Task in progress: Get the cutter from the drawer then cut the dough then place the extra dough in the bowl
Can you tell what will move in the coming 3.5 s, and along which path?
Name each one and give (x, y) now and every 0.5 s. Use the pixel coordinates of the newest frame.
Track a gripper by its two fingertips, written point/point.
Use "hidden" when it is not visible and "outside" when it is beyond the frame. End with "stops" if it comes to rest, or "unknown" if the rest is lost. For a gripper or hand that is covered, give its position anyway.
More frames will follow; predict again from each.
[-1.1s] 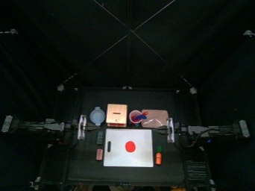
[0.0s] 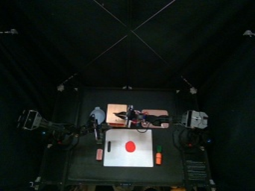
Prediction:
wooden drawer with red front: (117, 119) (117, 119) (117, 119) (117, 119) (117, 119) (117, 119) (116, 122) (116, 126)
robot's left gripper: (110, 126)/(110, 126) (114, 127)/(115, 132) (114, 128)/(117, 130) (115, 125)/(119, 125) (116, 124)/(120, 123) (116, 125)/(119, 124) (115, 130)/(118, 130) (115, 135)/(118, 135)
robot's right gripper: (120, 116)/(120, 116) (111, 115)/(111, 115) stops

